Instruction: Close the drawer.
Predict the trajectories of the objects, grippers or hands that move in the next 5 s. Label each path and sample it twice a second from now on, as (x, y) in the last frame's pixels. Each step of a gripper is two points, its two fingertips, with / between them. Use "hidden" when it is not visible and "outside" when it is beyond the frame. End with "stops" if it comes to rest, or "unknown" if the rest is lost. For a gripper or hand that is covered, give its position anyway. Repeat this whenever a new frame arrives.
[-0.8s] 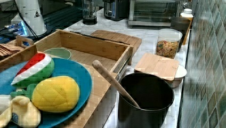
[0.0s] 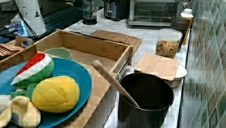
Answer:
wooden drawer with black handle: (83, 56) (83, 56) (83, 56) (83, 56) (83, 56) (83, 56) (83, 56) (83, 56) (82, 57) (73, 65) (61, 76)
black robot gripper: outside outside outside (118, 14)/(120, 13) (118, 25)/(119, 24) (117, 32)/(118, 31) (114, 36)/(116, 35) (111, 40)/(113, 39) (106, 43)/(108, 42) (97, 50)/(99, 49) (88, 59)/(89, 57)

